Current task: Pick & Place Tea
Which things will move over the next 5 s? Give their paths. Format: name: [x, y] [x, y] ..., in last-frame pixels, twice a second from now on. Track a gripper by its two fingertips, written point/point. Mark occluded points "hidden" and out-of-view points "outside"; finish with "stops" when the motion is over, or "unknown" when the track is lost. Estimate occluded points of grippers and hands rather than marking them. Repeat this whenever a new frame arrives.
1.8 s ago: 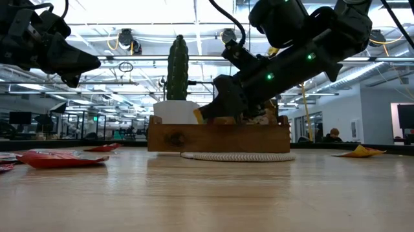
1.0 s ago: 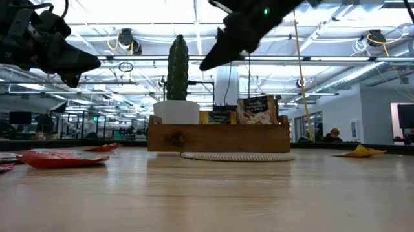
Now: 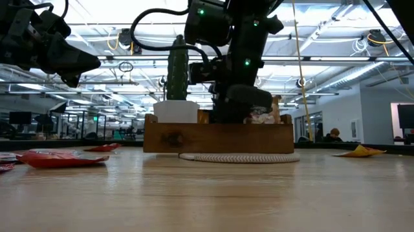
yellow tea packet: [360, 152] [360, 152] [360, 152] [360, 152] [360, 152] [360, 152] [362, 153] [366, 153] [335, 143] [280, 126] [225, 109]
robot's right gripper: [223, 140]/[223, 140] [217, 132]/[217, 132] [212, 122]/[212, 122] [214, 125]/[214, 125] [242, 51]/[242, 51] [321, 104]/[325, 97] [358, 148]/[366, 143] [359, 156]/[367, 154] [330, 135]/[330, 135] [245, 73]/[245, 73] [216, 103]/[216, 103]

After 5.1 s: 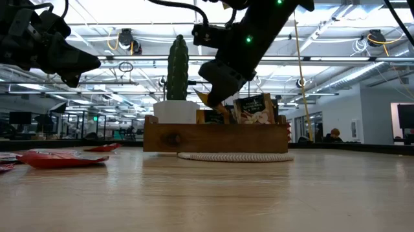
yellow tea packet: [214, 106] [216, 116] [216, 121] stops
robot's right gripper: [213, 102]/[213, 102] [218, 122]/[219, 121] [212, 123]/[216, 116] [203, 95]/[208, 89] [197, 41]/[197, 41] [215, 106]/[215, 106] [211, 121]/[211, 121] [216, 134]/[216, 134] [214, 111]/[214, 111] [205, 120]/[205, 120] [211, 129]/[211, 129]

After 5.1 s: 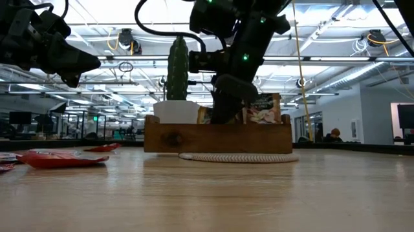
robot's left gripper: [102, 64]/[99, 61] [102, 64]/[99, 61] [102, 64]/[99, 61] [102, 64]/[99, 61] [102, 64]/[99, 61] [102, 64]/[99, 61] [103, 51]/[101, 47] [102, 27]/[100, 23] [102, 27]/[100, 23] [102, 27]/[99, 23] [105, 34]/[103, 30]
robot's right gripper: [212, 131]/[212, 131] [205, 90]/[205, 90] [243, 60]/[243, 60] [279, 77]/[279, 77] [297, 73]/[297, 73] [305, 77]/[305, 77] stops

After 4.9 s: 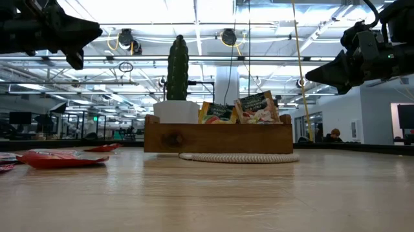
red tea packet: [103, 148] [103, 148] [103, 148] [103, 148] [99, 148] [94, 149] [92, 149] [92, 149] [92, 149] [93, 149] [102, 133]
robot's left gripper: [103, 30]/[101, 26] [124, 70]/[124, 60] [108, 123]/[114, 124] [100, 138]/[108, 138] [112, 150]/[122, 148] [110, 143]/[117, 143] [98, 131]/[105, 133] [84, 138]/[93, 142] [87, 147]/[97, 151] [85, 154]/[93, 158] [85, 152]/[86, 152]

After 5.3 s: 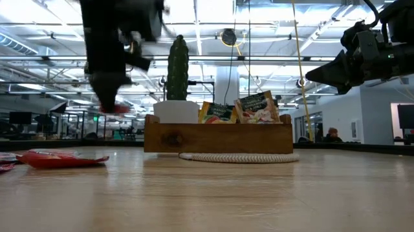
red tea packet: [114, 110] [156, 107] [181, 109] [180, 118] [179, 126] [178, 132] [179, 133] [178, 133] [177, 131] [175, 126] [174, 128]
robot's left gripper: [108, 112]/[109, 113] [169, 93]/[169, 93] [172, 115]/[172, 119] [171, 117]/[171, 127] [171, 115]/[171, 128] [173, 96]/[175, 109] [179, 81]/[179, 85] [166, 127]/[166, 127] [170, 137]/[170, 137] [169, 139]/[169, 139] [176, 134]/[176, 134]

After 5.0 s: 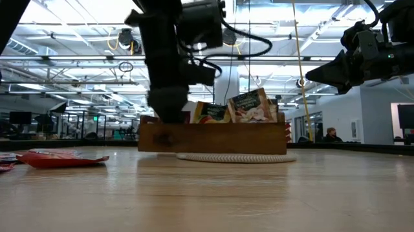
red tea packet: [61, 160] [61, 160] [61, 160] [61, 160] [61, 160] [61, 161] [61, 161] [61, 161] [69, 161] [80, 162] [91, 162]
robot's left gripper: [176, 134]/[176, 134] [151, 96]/[151, 97] [63, 115]/[59, 123] [16, 143]/[17, 143] [1, 155]/[3, 156] [18, 155]/[13, 153] [51, 150]/[19, 151] [23, 155]/outside [47, 169]/[2, 180] [79, 163]/[64, 170] [88, 133]/[72, 136]

